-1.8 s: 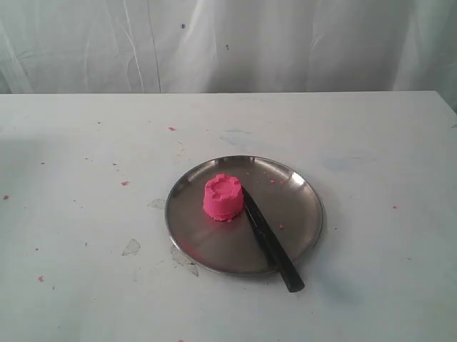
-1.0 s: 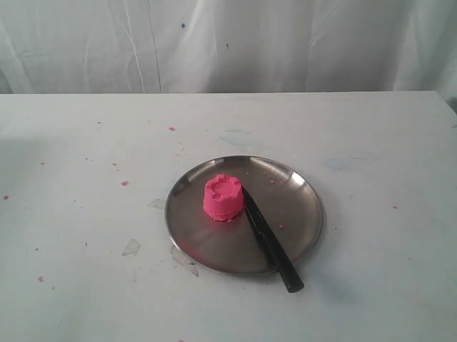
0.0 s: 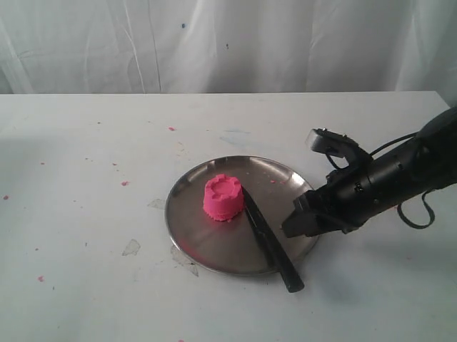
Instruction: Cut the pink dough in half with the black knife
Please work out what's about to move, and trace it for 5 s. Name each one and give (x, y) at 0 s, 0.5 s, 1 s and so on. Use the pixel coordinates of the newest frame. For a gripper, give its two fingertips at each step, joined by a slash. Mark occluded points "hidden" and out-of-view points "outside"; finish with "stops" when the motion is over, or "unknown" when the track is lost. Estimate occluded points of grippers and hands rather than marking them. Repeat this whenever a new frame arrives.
black knife: (271, 240) (271, 240) (271, 240) (268, 224) (266, 207) (264, 197) (263, 195) (262, 194) (254, 205) (248, 212) (245, 209)
pink dough: (224, 197) (224, 197) (224, 197) (219, 201) (215, 204) stops
robot's left gripper: outside outside outside outside outside outside outside outside outside (124, 149)/(126, 149) (176, 153)/(178, 153)
robot's right gripper: (281, 233)/(300, 233) (261, 248)/(282, 246) (260, 252)/(274, 252) (267, 246)/(274, 246) (282, 194)/(289, 191) (262, 214)/(269, 207) (263, 211)/(271, 205) (263, 211)/(271, 204) (262, 212)/(270, 205) (251, 228)/(258, 221) (249, 217)/(256, 210)

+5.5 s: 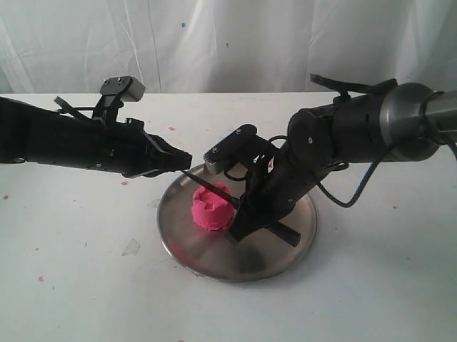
black knife: (242, 207) (242, 206) (242, 206) (243, 207) (242, 207) (242, 207) (242, 210) (241, 213) (242, 214) stops
robot's left gripper: (189, 163)/(191, 163) (196, 155)/(198, 155) (193, 169)/(195, 170) (194, 179)/(195, 179) (194, 181)/(196, 181) (197, 184)/(198, 184) (196, 186)/(198, 187) (192, 164)/(194, 164) (197, 180)/(199, 181) (199, 183)/(200, 183) (199, 185)/(201, 185)
robot's right gripper: (246, 222)/(252, 215) (245, 222)/(252, 215) (245, 222)/(252, 215) (246, 224)/(252, 217) (246, 224)/(252, 217) (246, 224)/(252, 217) (244, 227)/(251, 220) (245, 232)/(252, 225) (246, 233)/(252, 227) stops

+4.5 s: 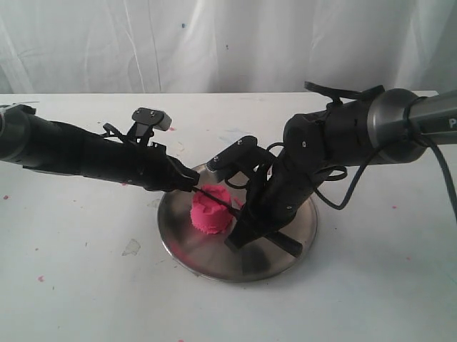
black knife: (243, 216) (243, 217) (243, 219) (243, 221) (243, 225) (244, 230) (245, 230) (251, 230) (255, 236) (257, 239) (263, 235)
robot's left gripper: (199, 183)/(200, 183) (199, 185)/(201, 185) (201, 192)/(203, 192) (201, 195)/(203, 195) (201, 196)/(203, 196) (197, 195)/(199, 195) (193, 184)/(194, 185) (193, 174)/(195, 175) (190, 176)/(192, 176) (191, 183)/(193, 183) (189, 177)/(191, 178)
robot's right gripper: (246, 235)/(253, 228) (247, 236)/(254, 230) (247, 237)/(254, 230) (248, 238)/(254, 231) (249, 242)/(256, 235) (250, 247)/(257, 240) (251, 249)/(257, 243) (261, 252)/(267, 245) (265, 256)/(271, 249) (261, 261)/(268, 254) (270, 253)/(276, 246)

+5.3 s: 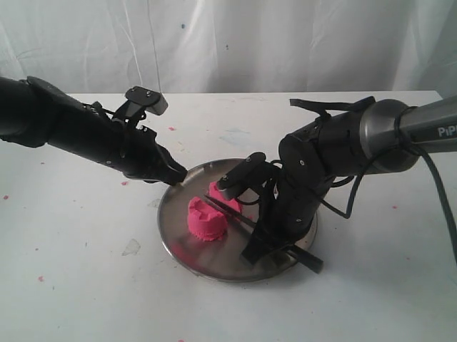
black knife: (266, 232) (254, 239) (251, 241) (260, 235) (254, 211) (243, 182) (242, 171) (244, 170) (281, 189) (290, 196) (277, 209)
robot's left gripper: (184, 176)/(186, 177) (177, 171)/(179, 171) (164, 178)/(166, 178) (163, 180)/(165, 180) (159, 152)/(161, 153) (148, 111)/(150, 111) (136, 113)/(139, 113) stops
robot's right gripper: (270, 249)/(276, 242) (260, 257)/(266, 250) (254, 261)/(261, 253) (269, 247)/(276, 239) (256, 230)/(263, 223) (230, 187)/(240, 184) (247, 183)/(257, 187) (232, 182)/(242, 186) (265, 196)/(273, 203) (279, 207)/(286, 215) (263, 215)/(271, 222)

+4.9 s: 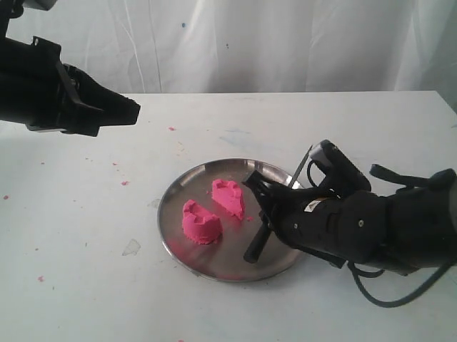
black knife: (278, 209) (276, 212) (273, 219) (265, 219) (253, 215) (248, 214) (247, 214) hidden hidden (247, 214) (247, 214)
robot's right gripper: (265, 214)/(273, 221) (262, 219)/(270, 226) (259, 230)/(267, 237) (257, 231)/(268, 239) (248, 224)/(271, 241) (263, 205)/(286, 219) (235, 177)/(235, 177) (174, 239)/(174, 239) (175, 250)/(175, 250) (286, 158)/(286, 158) (431, 154)/(431, 154)

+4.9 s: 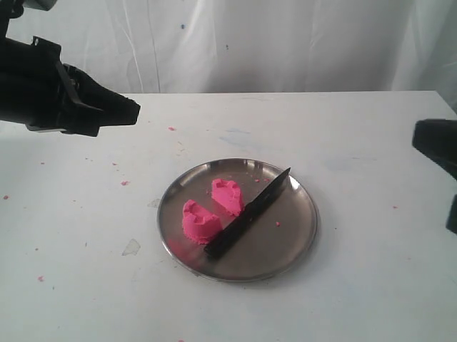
robot's left gripper: (135, 114)/(137, 114) (135, 114)/(137, 114) (135, 114)/(137, 114) (135, 114)/(137, 114) (135, 114)/(137, 114) (135, 114)/(137, 114) (134, 112)/(136, 113) (49, 114)/(52, 115) outside outside outside
robot's right gripper: (409, 134)/(410, 134) outside outside outside outside stops

